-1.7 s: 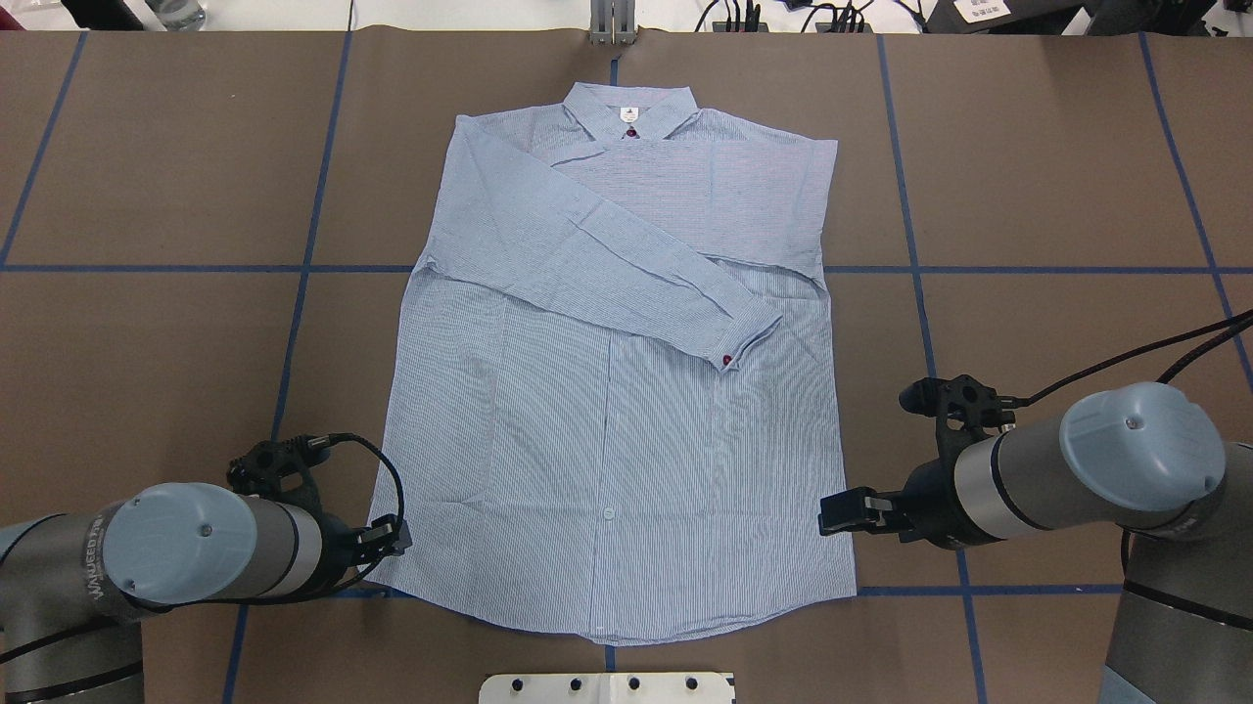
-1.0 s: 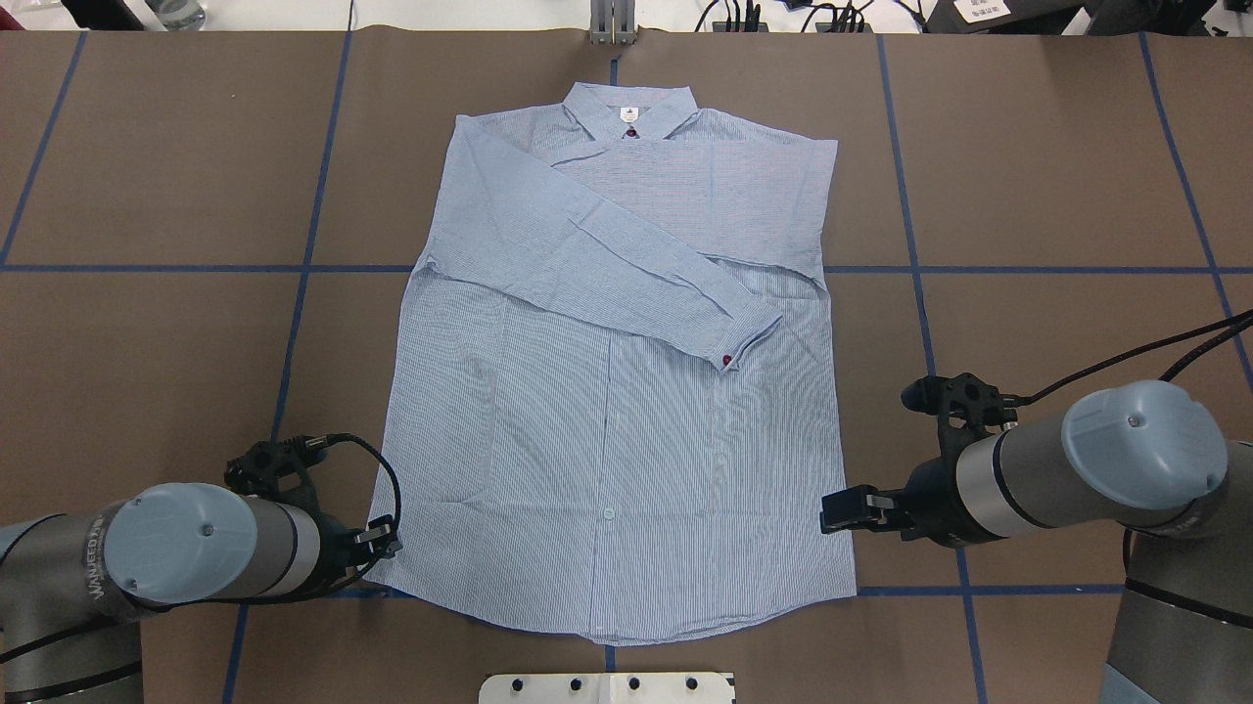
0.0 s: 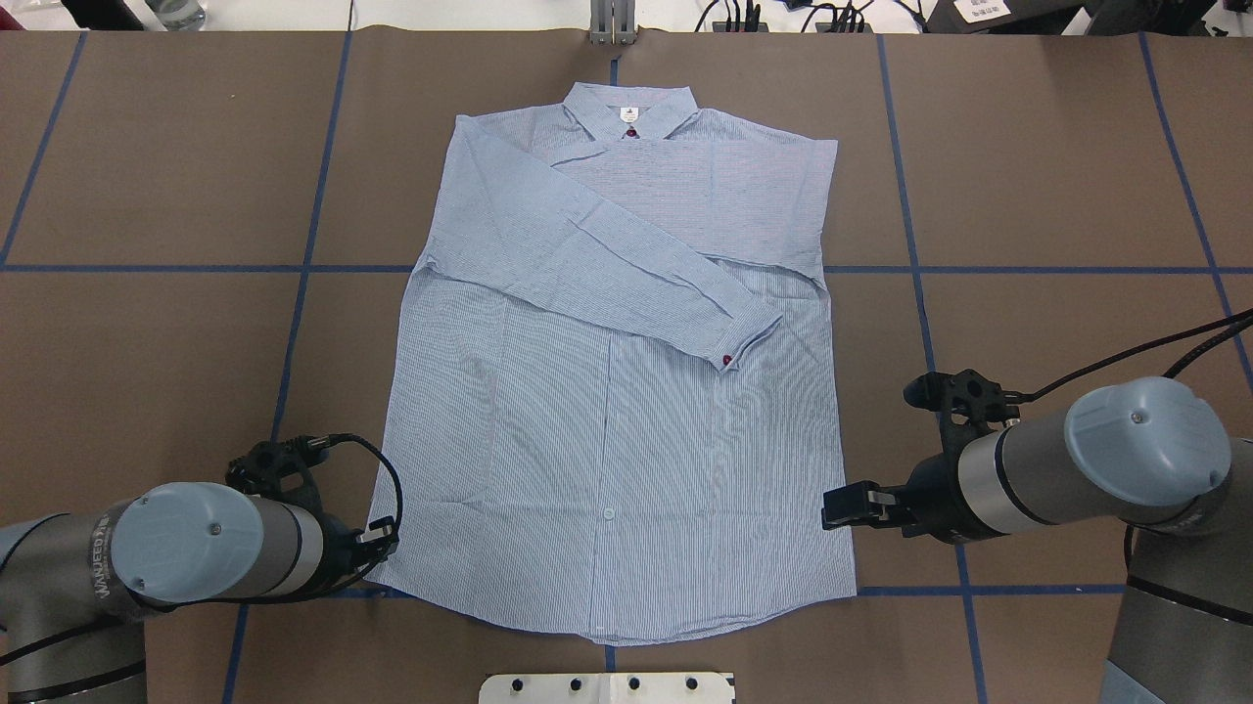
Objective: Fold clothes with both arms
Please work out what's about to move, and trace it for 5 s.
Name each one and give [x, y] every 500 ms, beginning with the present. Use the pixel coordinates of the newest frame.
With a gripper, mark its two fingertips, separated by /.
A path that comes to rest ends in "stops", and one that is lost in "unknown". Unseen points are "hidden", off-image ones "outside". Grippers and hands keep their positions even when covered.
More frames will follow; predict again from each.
robot's left gripper: [352, 563]/[386, 550] [353, 562]/[382, 551] [357, 563]/[381, 554] [375, 558]/[375, 558] [384, 555]/[385, 555] [392, 556]/[392, 556] [396, 554]/[397, 554] [396, 552]/[397, 552] [394, 547]/[395, 547] stops
robot's right gripper: [826, 519]/[899, 526] [826, 518]/[899, 525] [827, 518]/[900, 525] [829, 515]/[902, 522] [837, 515]/[911, 530] [830, 553]/[905, 569] [807, 585]/[882, 599] [809, 588]/[875, 600] [821, 591]/[860, 598] [828, 591]/[859, 597] [838, 592]/[850, 594]

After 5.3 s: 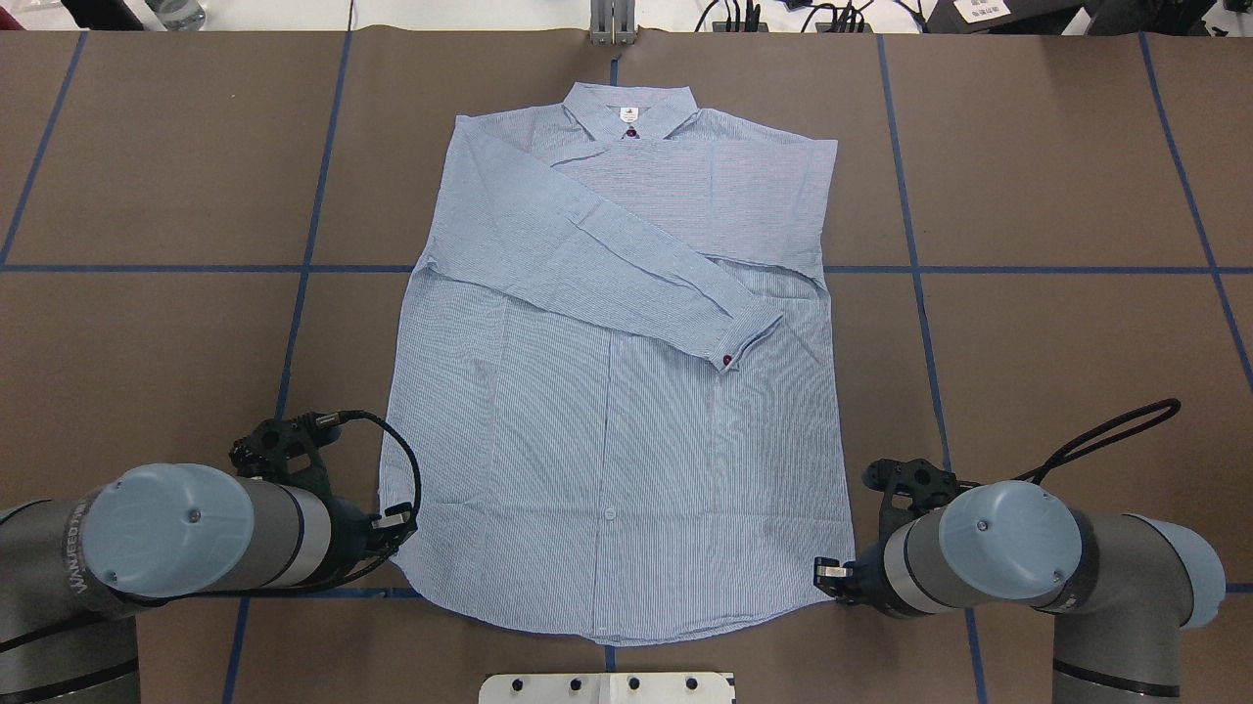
light blue striped shirt: [619, 377] [620, 377] [623, 385] [624, 416] [629, 438] [629, 395] [626, 342] [620, 312] [615, 281] [615, 274] [615, 270]
robot's left gripper: [391, 539]/[392, 539] [393, 535]/[394, 535] [387, 547]/[387, 547] [383, 609]/[383, 609] [401, 656]/[402, 656] [414, 529]/[415, 529] [398, 359]/[399, 359] [379, 249]/[380, 249] [387, 194]/[388, 194] [395, 180]/[395, 180] [395, 170]/[395, 169]
robot's right gripper: [843, 591]/[845, 591] [848, 580]/[849, 580] [851, 573]/[852, 574] [874, 591]/[875, 592] [891, 587]/[893, 587] [853, 487]/[854, 488] [833, 344]/[834, 344] [829, 226]/[830, 227] [816, 175]/[817, 176] [810, 160]/[811, 161] [821, 163]/[822, 164]

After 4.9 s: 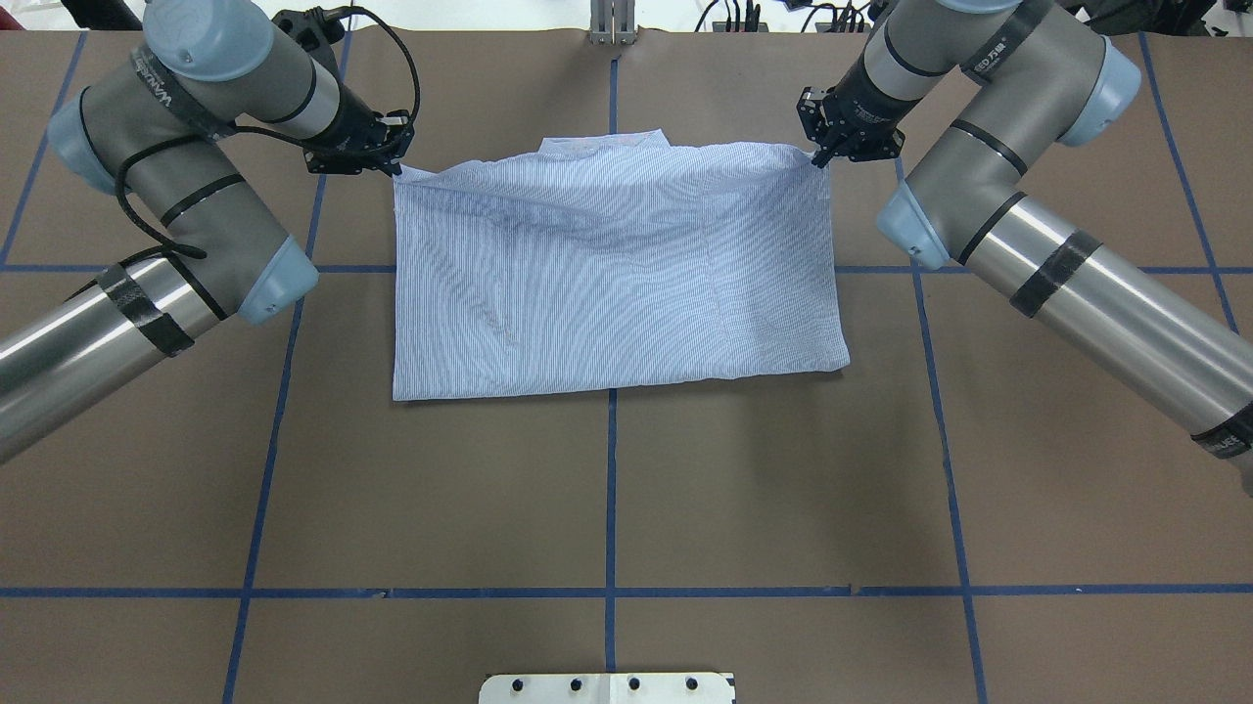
light blue striped shirt: [615, 270] [615, 270] [615, 270] [615, 270] [615, 270] [615, 270] [615, 270] [615, 270] [615, 270] [617, 271] [644, 290]
robot's left gripper: [395, 169]/[396, 169] [393, 172]/[393, 172] [398, 168]/[399, 168] [398, 167]/[403, 165] [364, 168]/[422, 147] [368, 160]/[433, 136] [370, 157]/[435, 133] [369, 157]/[434, 133] [364, 154]/[429, 129] stops
robot's right gripper: [818, 161]/[819, 161] [826, 168]/[827, 168] [825, 167]/[826, 167] [822, 166]/[827, 169] [817, 149]/[865, 170] [807, 207]/[870, 232] [820, 303]/[884, 327] [811, 338]/[871, 357] [815, 352]/[851, 363] [833, 358]/[834, 358] [877, 399]/[878, 399]

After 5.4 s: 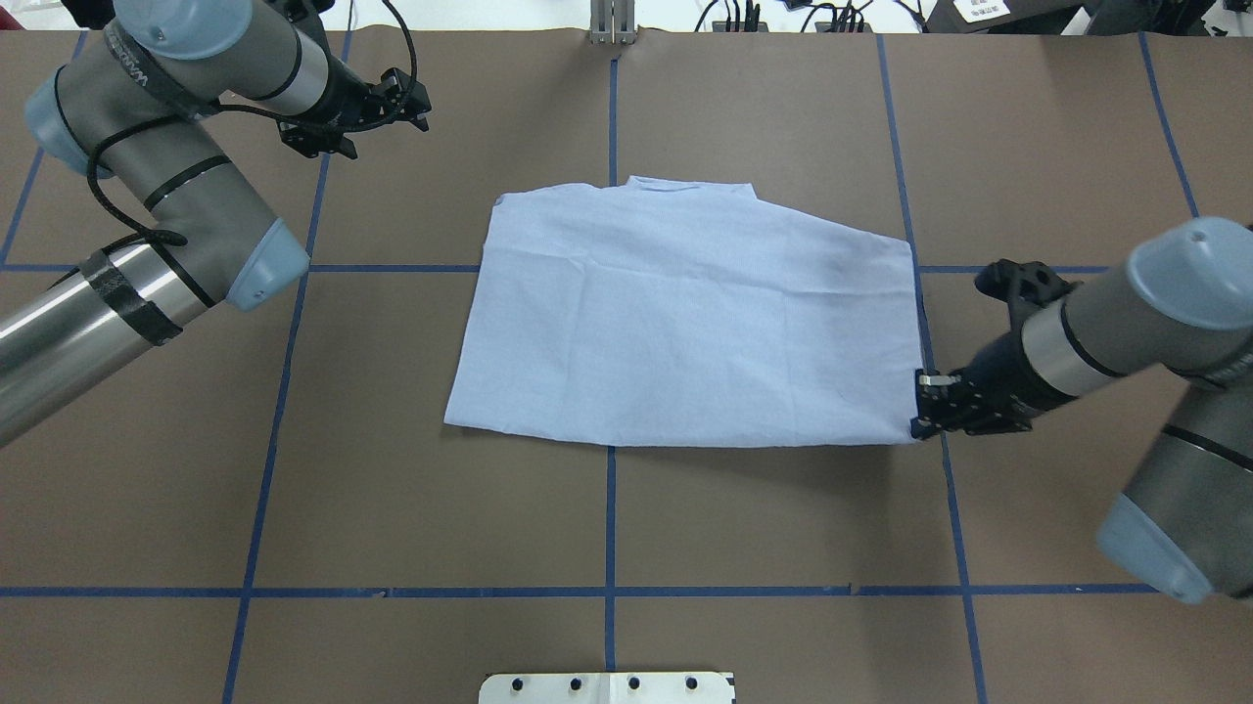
light blue striped shirt: [687, 323] [787, 473] [801, 514] [801, 514] [801, 514] [801, 514] [801, 514] [801, 514] [801, 514] [797, 513] [771, 498]
robot's left gripper: [352, 153]/[417, 129] [341, 162]/[406, 137] [340, 168]/[405, 144] [405, 237]/[471, 214] [496, 374]/[563, 354] [515, 445]/[583, 431] [517, 461]/[585, 447] [518, 465]/[583, 453] [545, 464]/[567, 459] [557, 461]/[558, 460] [541, 381]/[542, 381]
robot's right gripper: [973, 509]/[974, 509] [967, 702]/[969, 702] outside [885, 525]/[950, 553] [875, 330]/[944, 359] [869, 304]/[938, 331] stops

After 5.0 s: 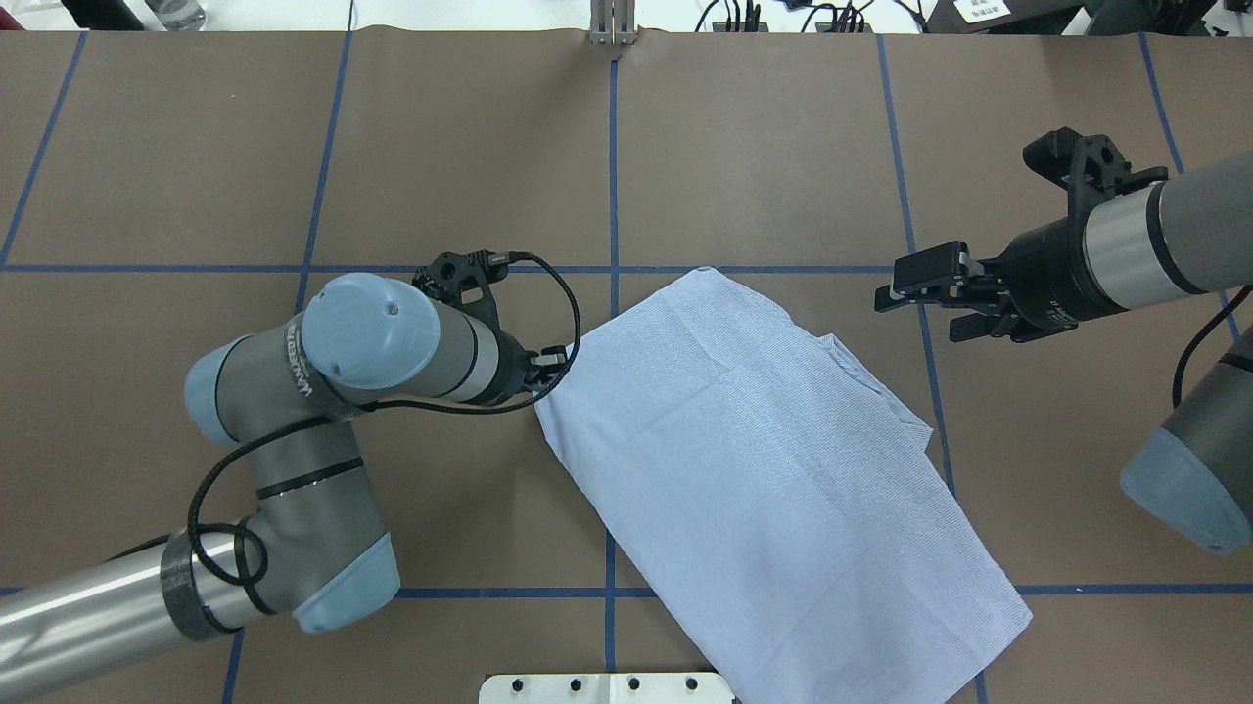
light blue striped shirt: [771, 499] [732, 452] [693, 406] [669, 366] [655, 333] [646, 322] stops
robot's left gripper: [541, 383]/[543, 383] [505, 264]/[507, 264] [514, 193]/[515, 193] [541, 153]/[542, 153] [540, 111]/[542, 110] [548, 95]/[550, 95] [516, 92]/[569, 87] [480, 139]/[544, 130] [420, 248]/[485, 226] [452, 407]/[514, 369] [491, 508]/[549, 465]
robot's right gripper: [878, 303]/[946, 330] [876, 296]/[944, 323] [874, 296]/[943, 323] [875, 296]/[944, 323] [876, 295]/[944, 322] [876, 295]/[944, 322] [871, 287]/[939, 314] [856, 280]/[924, 308] [862, 283]/[930, 311] [872, 297]/[940, 324] [873, 304]/[942, 331]

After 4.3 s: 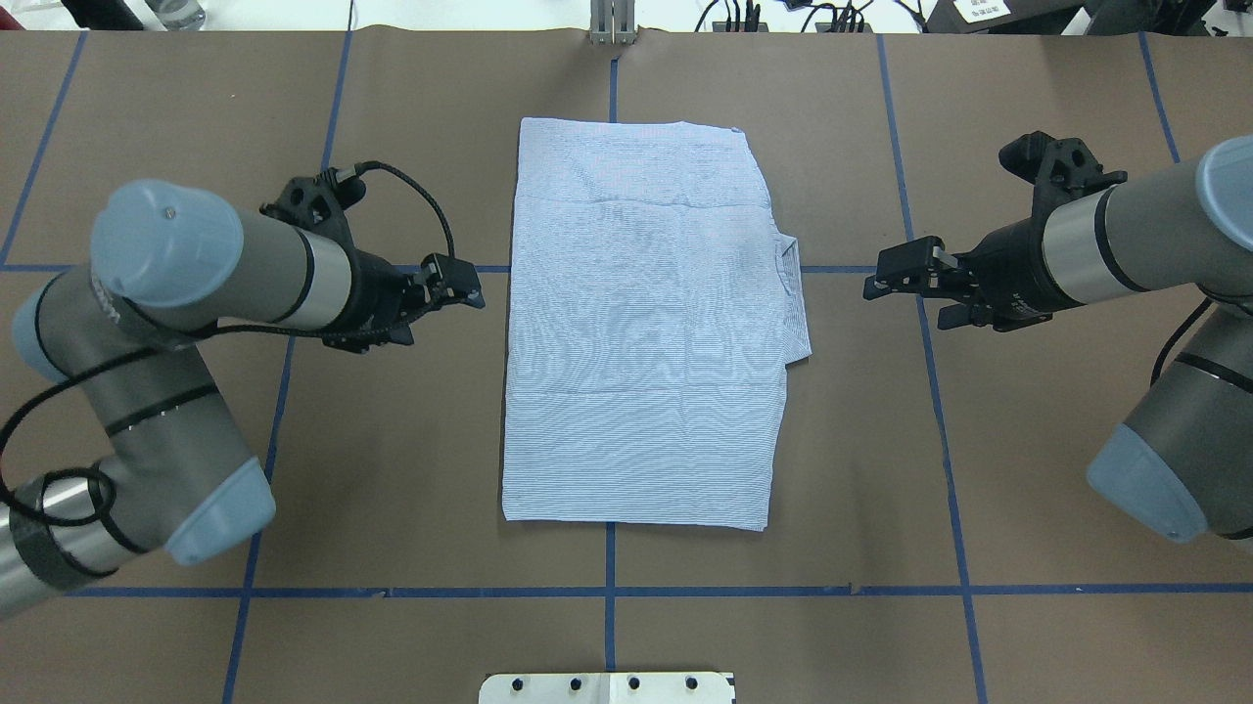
robot's left gripper: [418, 337]/[483, 304] [486, 488]/[545, 445] [492, 514]/[547, 474] [499, 512]/[545, 479] [505, 516]/[546, 486] [508, 522]/[548, 494] [530, 511]/[539, 504] [531, 504]/[535, 502] [534, 498]/[535, 497] stops
robot's right gripper: [868, 291]/[936, 318] [874, 302]/[942, 329] [873, 304]/[941, 331] [873, 305]/[941, 331] [874, 305]/[942, 332] [874, 306]/[942, 333] [873, 307]/[941, 334] [874, 308]/[942, 335] [863, 337]/[932, 366] [800, 408]/[867, 447] [722, 455]/[790, 502]

